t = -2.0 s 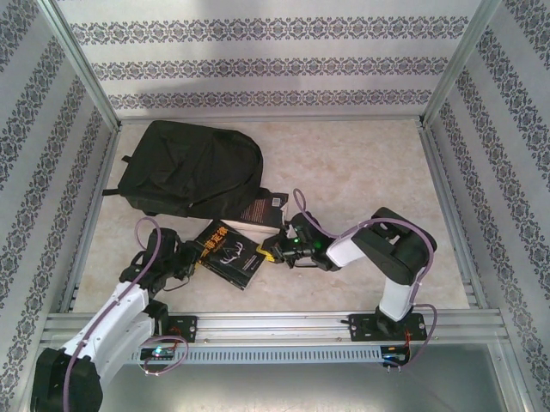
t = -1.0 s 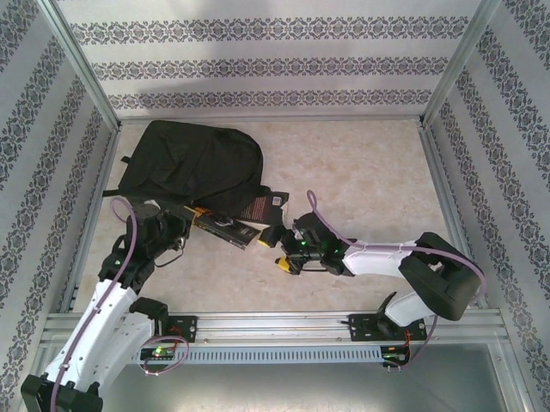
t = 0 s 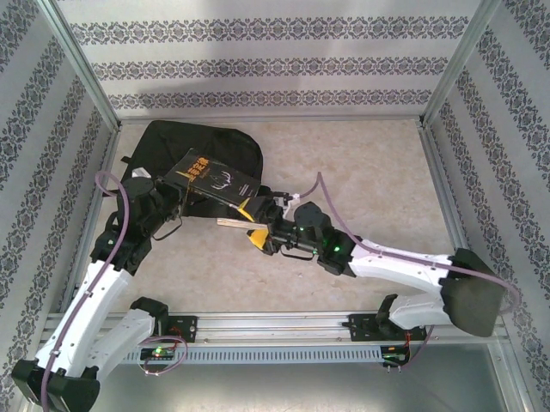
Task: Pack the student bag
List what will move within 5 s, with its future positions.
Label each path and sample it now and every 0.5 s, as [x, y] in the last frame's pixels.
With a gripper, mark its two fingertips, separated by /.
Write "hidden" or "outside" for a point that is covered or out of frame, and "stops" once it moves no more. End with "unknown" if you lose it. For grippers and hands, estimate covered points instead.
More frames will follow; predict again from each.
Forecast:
black book with orange title and antlers: [212, 179] [214, 183] [217, 189] [239, 194] [278, 199] [316, 204] [327, 205] [323, 204] [302, 182] [255, 161] [218, 169]
robot's left gripper: [187, 181]/[188, 178] [189, 187]/[189, 184] [191, 198]/[191, 194] [192, 199]/[193, 196] [207, 178]/[224, 168] [239, 158]/[260, 161] [239, 169]/[253, 173] [246, 173]/[247, 173] [224, 145]/[225, 145] [197, 143]/[198, 143] [195, 135]/[196, 135]
robot's right gripper: [241, 208]/[248, 232] [244, 188]/[245, 204] [244, 193]/[246, 200] [243, 193]/[244, 196] [317, 185]/[320, 187] [342, 201]/[345, 204] [339, 204]/[341, 207] [337, 203]/[339, 206] [325, 185]/[328, 187] [269, 157]/[271, 159] [236, 163]/[238, 166]

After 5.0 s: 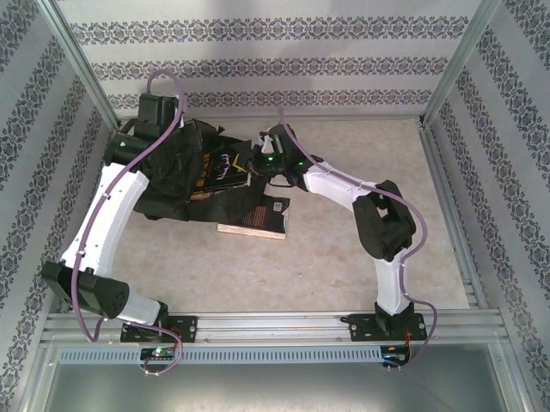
black book with orange title and antlers: [218, 169] [191, 172] [183, 177] [182, 178] [182, 179] [182, 179] hidden hidden hidden hidden hidden
thick dark brown paperback: [253, 215] [253, 215] [253, 215] [253, 215] [253, 217] [244, 231] [236, 239] [231, 244] stops
robot's left gripper: [196, 135]/[196, 135] [199, 134]/[200, 134] [186, 138]/[186, 138] [182, 143]/[183, 143] [184, 145]/[184, 145] [193, 161]/[198, 159] [197, 235]/[210, 224] [202, 268]/[215, 258] [213, 259]/[219, 254] [215, 253]/[218, 251] [216, 253]/[218, 251]
robot's right gripper: [235, 163]/[238, 166] [191, 163]/[202, 170] [203, 157]/[225, 161] [269, 175]/[286, 183] [267, 192]/[283, 197] [260, 226]/[273, 230] [256, 233]/[268, 237] [247, 244]/[258, 248] [248, 245]/[257, 248] [248, 244]/[257, 248] [246, 240]/[258, 247]

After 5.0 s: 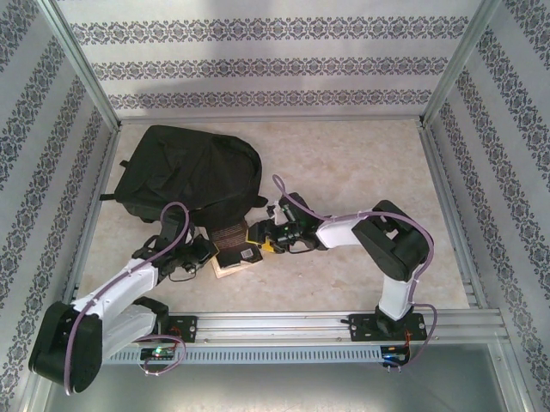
thick dark brown paperback: [232, 245] [233, 245] [238, 249] [245, 257] [255, 254] [260, 241] [260, 236] [257, 234] [247, 213] [230, 182] [231, 172]
robot's left gripper: [216, 253]/[218, 251] [218, 247]/[219, 246] [225, 242]/[226, 241] [224, 258]/[226, 257] [215, 255]/[232, 245] [228, 229]/[238, 230] [230, 228]/[238, 233] [237, 232]/[234, 240] [233, 223]/[233, 225] [210, 187]/[210, 188] [210, 184]/[210, 184]
robot's right gripper: [246, 241]/[258, 247] [246, 238]/[258, 247] [246, 238]/[258, 247] [246, 246]/[248, 249] [257, 247]/[259, 248] [266, 240]/[267, 239] [272, 235]/[273, 233] [269, 232]/[269, 230] [269, 226]/[271, 218] [274, 195]/[276, 198] [260, 185]/[258, 187]

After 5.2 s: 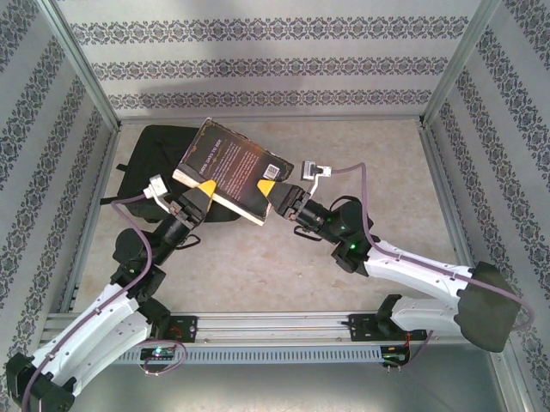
black backpack: [188, 173] [188, 173] [188, 173] [188, 173] [188, 173] [188, 173] [193, 181] [197, 188] stops
thick dark brown paperback: [234, 172] [281, 181] [342, 209] [339, 213] [335, 218] [332, 221] [309, 204] [287, 187] [262, 186] [242, 188] [233, 188]
robot's left gripper: [215, 183]/[214, 183] [220, 183]/[230, 180] [238, 163]/[267, 167] [234, 169]/[258, 175] [239, 178]/[259, 182] [235, 177]/[250, 182] [240, 178]/[240, 178] [215, 170]/[215, 170] [206, 177]/[215, 177] [209, 175]/[224, 176] [210, 162]/[211, 162]
robot's right gripper: [260, 183]/[259, 184] [300, 194]/[301, 194] [351, 218]/[352, 219] [345, 223]/[347, 224] [343, 225]/[345, 226] [342, 226]/[343, 228] [338, 224]/[340, 226] [306, 189]/[308, 190] [263, 193]/[265, 195] [255, 187]/[257, 189] [257, 189]/[259, 191]

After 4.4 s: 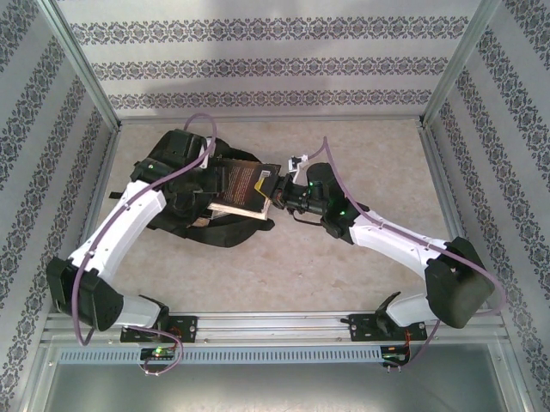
black backpack: [200, 191] [200, 190] [199, 190] [202, 191] [205, 190] [207, 191] [210, 192] [213, 193] stops
thick dark brown paperback: [243, 188] [235, 188] [227, 188] [211, 186] [197, 189] [198, 192] hidden hidden hidden hidden hidden
robot's left gripper: [206, 180]/[225, 180] [211, 166]/[213, 166] [207, 162]/[209, 162] [212, 162]/[213, 162] [221, 162]/[222, 162] [238, 171]/[240, 171] [263, 190]/[270, 188] [231, 157]/[248, 151] [172, 179]/[190, 165] [175, 198]/[192, 183] [180, 243]/[193, 223]
robot's right gripper: [256, 186]/[257, 188] [257, 191]/[259, 192] [241, 182]/[243, 184] [233, 184]/[235, 186] [206, 178]/[220, 188] [264, 185]/[275, 188] [285, 204]/[290, 205] [233, 225]/[246, 230] [207, 236]/[220, 241] [213, 236]/[213, 237] [224, 242]/[225, 242]

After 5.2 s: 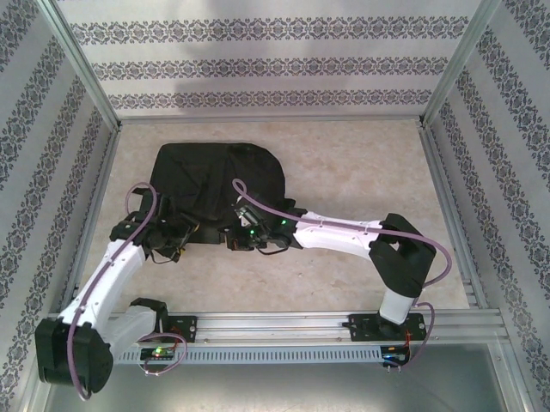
black backpack: [215, 193] [217, 191] [220, 188] [225, 186] [250, 184] [259, 187] [259, 187] [259, 187] [258, 187] [253, 194] [245, 205]
robot's left gripper: [184, 248]/[195, 228] [192, 234]/[195, 229] [188, 230]/[190, 226] [188, 225]/[194, 217] [196, 192]/[213, 177] [211, 232]/[226, 218] [226, 226]/[234, 219] [227, 221]/[227, 221] [224, 220]/[224, 219] [197, 226]/[213, 210] [197, 262]/[211, 245]
robot's right gripper: [229, 244]/[229, 244] [238, 240]/[239, 240] [258, 231]/[259, 231] [275, 227]/[276, 227] [262, 251]/[263, 251] [244, 256]/[244, 256] [243, 256]/[243, 256] [259, 256]/[259, 256] [297, 238]/[298, 238] [264, 256]/[264, 256] [226, 263]/[227, 263]

